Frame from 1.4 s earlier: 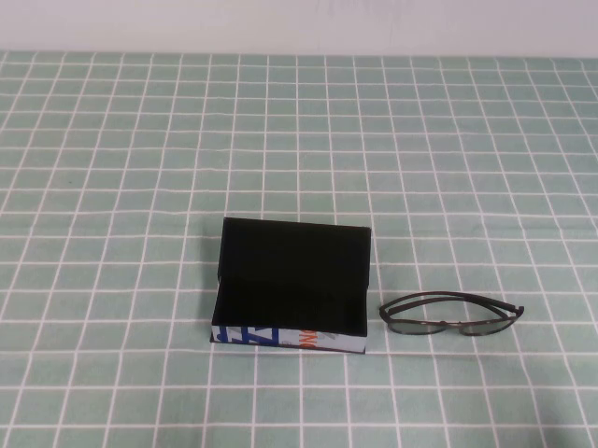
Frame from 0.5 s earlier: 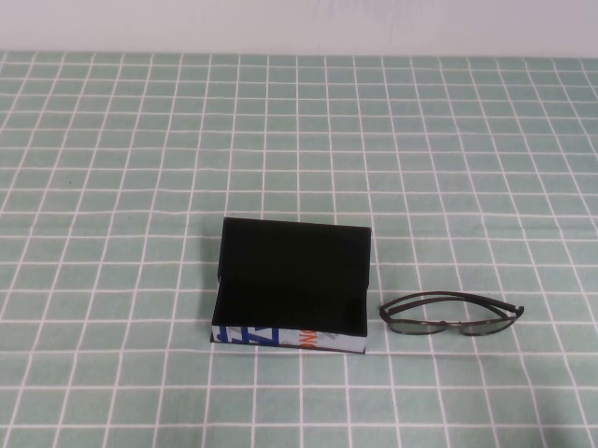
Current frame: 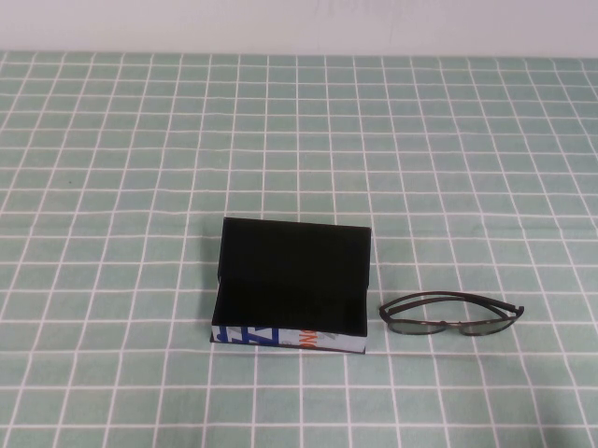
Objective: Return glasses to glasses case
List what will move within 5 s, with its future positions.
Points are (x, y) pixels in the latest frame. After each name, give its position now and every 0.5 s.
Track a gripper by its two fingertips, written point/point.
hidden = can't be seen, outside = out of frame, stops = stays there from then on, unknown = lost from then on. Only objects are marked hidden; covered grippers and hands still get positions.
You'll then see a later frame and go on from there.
robot's right gripper: outside outside outside outside outside outside outside (515, 239)/(515, 239) (447, 270)/(449, 254) (416, 292)/(424, 242) (430, 299)/(434, 252)

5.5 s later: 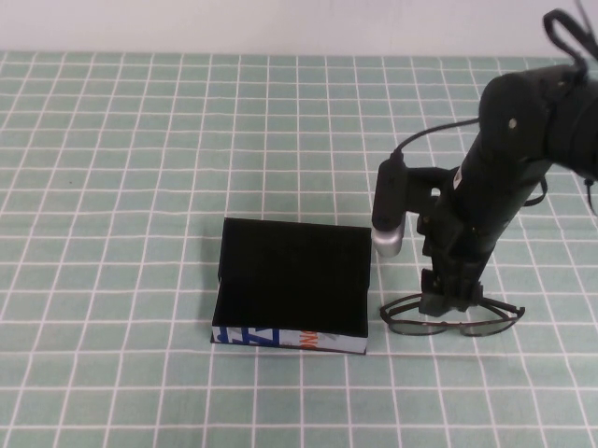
black-framed glasses: (451, 314) (451, 314) (451, 314) (451, 314) (451, 314) (454, 315) (457, 316) (449, 307) (400, 262) (338, 263) (297, 283)
robot's right gripper: (430, 306)/(433, 260) (438, 315)/(442, 266) (456, 341)/(458, 291) (447, 329)/(450, 282) (447, 333)/(449, 287) (447, 340)/(449, 299) (453, 330)/(453, 307) (446, 317)/(448, 294) (397, 277)/(402, 256) (329, 280)/(333, 255) (287, 273)/(293, 251)

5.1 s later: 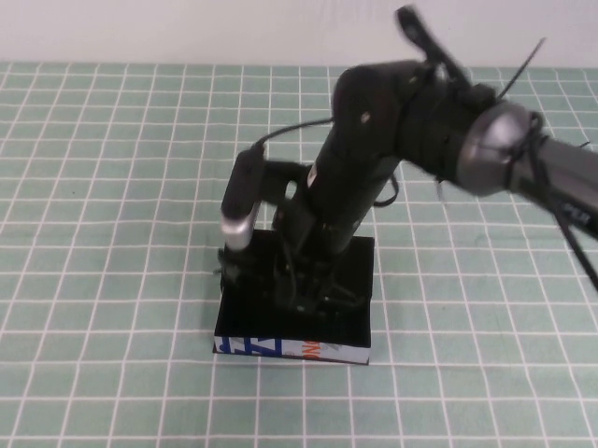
black-framed glasses: (292, 287) (293, 300) (292, 317) (292, 320) (291, 315) (290, 311) stops
robot's left gripper: outside outside outside outside outside outside outside outside outside (114, 229)/(114, 229) (200, 315)/(200, 315)
robot's right gripper: (284, 285)/(289, 263) (291, 300)/(294, 277) (292, 312)/(295, 284) (288, 284)/(289, 273) (330, 141)/(330, 141) (331, 97)/(331, 97) (317, 91)/(317, 91) (317, 44)/(317, 44) (340, 67)/(340, 67) (338, 118)/(338, 118) (330, 173)/(330, 173)

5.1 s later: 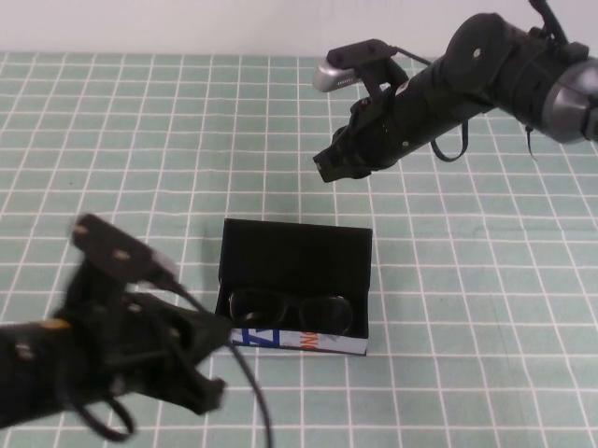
black glasses case: (292, 285) (292, 285) (292, 285) (292, 287) (291, 299) (290, 311) stops
robot's left gripper: (223, 327)/(223, 327) (266, 354)/(266, 354) (269, 351)/(269, 351) (266, 346)/(266, 346) (264, 343)/(264, 343) (264, 343)/(264, 343) (265, 345)/(265, 345) (270, 275)/(270, 275) (157, 146)/(157, 146) (249, 285)/(249, 285) (135, 254)/(135, 254)
robot's right gripper: (329, 174)/(329, 174) (324, 187)/(324, 187) (329, 208)/(329, 208) (333, 227)/(333, 227) (313, 231)/(313, 231) (282, 256)/(282, 256) (298, 303)/(298, 303) (323, 146)/(323, 146) outside outside outside

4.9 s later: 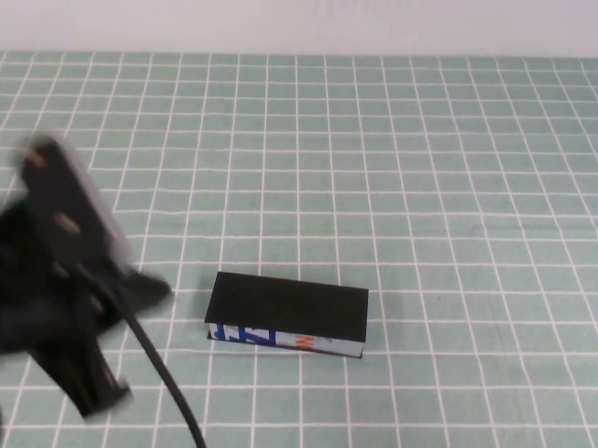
robot's left gripper: (169, 303)/(169, 303) (50, 277)/(50, 277) (16, 333)/(16, 333) outside outside outside outside outside stops

